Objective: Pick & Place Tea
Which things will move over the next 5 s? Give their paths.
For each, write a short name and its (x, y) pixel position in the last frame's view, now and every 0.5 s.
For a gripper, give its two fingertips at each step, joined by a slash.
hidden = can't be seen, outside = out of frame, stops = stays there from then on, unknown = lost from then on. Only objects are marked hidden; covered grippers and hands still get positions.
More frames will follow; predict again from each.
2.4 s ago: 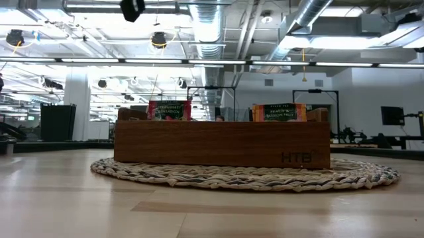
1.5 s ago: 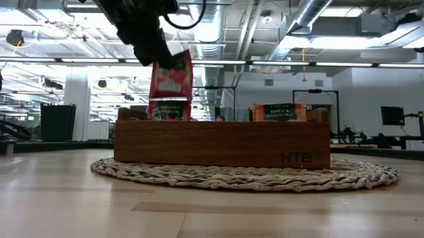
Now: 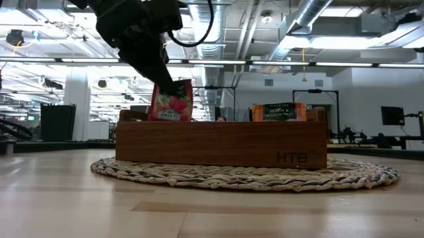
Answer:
red strawberry tea bag: (171, 104) (170, 116) (169, 124) stops
robot's left gripper: (175, 91)/(175, 91) (175, 91)/(175, 90) (178, 83)/(177, 80) (179, 66)/(184, 64) (171, 90)/(176, 88) (162, 129)/(168, 129) (160, 140)/(170, 139) (157, 150)/(169, 150) (165, 150)/(168, 151) (164, 148)/(164, 148) (170, 120)/(170, 120)

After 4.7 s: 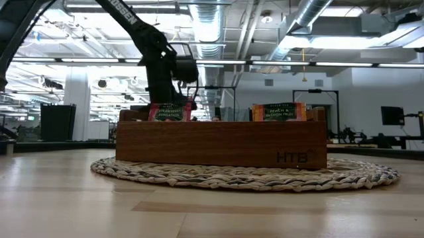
red strawberry tea bag: hidden hidden (178, 80) (184, 65) (189, 41) (194, 16) (191, 10) (185, 9) (185, 19) (184, 27) (179, 36)
robot's left gripper: (167, 139)/(167, 139) (167, 107)/(167, 107) (175, 79)/(175, 79) (181, 63)/(181, 63) (184, 35)/(184, 35) (194, 12)/(194, 12) (192, 10)/(192, 10) (186, 5)/(186, 5) (189, 11)/(189, 11) (187, 15)/(187, 15) (187, 22)/(187, 22)
robot's right gripper: outside outside outside outside (226, 4)/(230, 13) outside/(218, 8) outside/(206, 14) outside/(218, 5) outside outside outside

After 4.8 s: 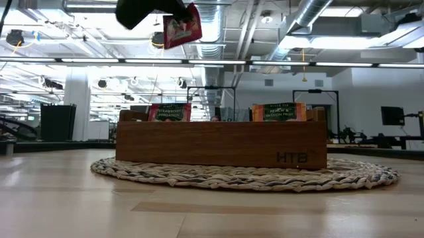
red strawberry tea bag: (182, 27) (174, 50) (165, 73) (156, 97) (163, 100) (170, 104) (167, 109) (164, 115) (163, 119) (164, 121) (164, 123)
robot's left gripper: (187, 15)/(187, 15) (188, 39)/(188, 39) (174, 52)/(174, 52) (165, 80)/(165, 80) (169, 79)/(169, 79) (175, 88)/(175, 88) (174, 92)/(174, 92) (171, 98)/(171, 98) (169, 102)/(169, 102) (170, 100)/(167, 107) (174, 59)/(172, 70)

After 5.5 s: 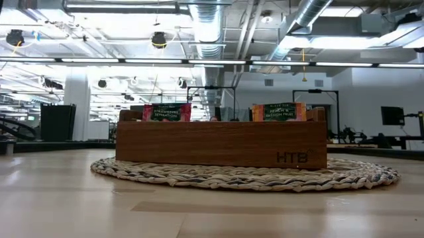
robot's left gripper: outside outside outside outside outside (162, 23)/(170, 15) (187, 77)/(197, 73) (188, 102)/(196, 102) (196, 129)/(203, 131) (193, 140)/(200, 143) (197, 142)/(205, 143)
robot's right gripper: outside (218, 24)/(231, 41) (204, 115)/(220, 123) (196, 125)/(211, 133) (219, 127)/(230, 129) (232, 3)/(244, 19) outside outside outside outside outside

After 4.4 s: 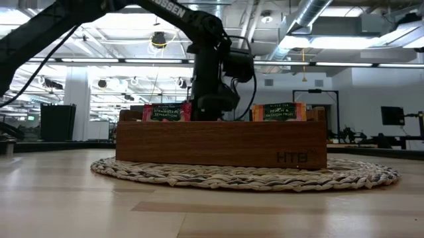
red strawberry tea bag: hidden hidden hidden hidden hidden hidden hidden (186, 93) (169, 49) (170, 46) (168, 55)
robot's left gripper: (193, 139)/(200, 142) (196, 142)/(204, 143) (194, 148)/(202, 150) (198, 149)/(203, 150) (201, 149)/(202, 149) (193, 142)/(193, 142) (192, 116)/(192, 116) (182, 76)/(182, 76) (164, 34)/(164, 34) (167, 17)/(167, 17) (169, 39)/(169, 39)

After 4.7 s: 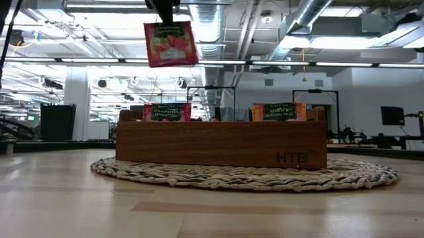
red strawberry tea bag: (171, 44) (166, 62) (161, 80) (162, 91) (167, 93) (163, 97) (157, 95) stops
robot's left gripper: (166, 25)/(166, 25) (171, 45)/(171, 45) (165, 54)/(165, 54) (165, 66)/(165, 66) (166, 66)/(166, 66) (155, 86)/(155, 86) (141, 79)/(141, 79) (140, 79)/(140, 79) (146, 71)/(146, 71) (147, 69)/(147, 69) (148, 78)/(148, 78)

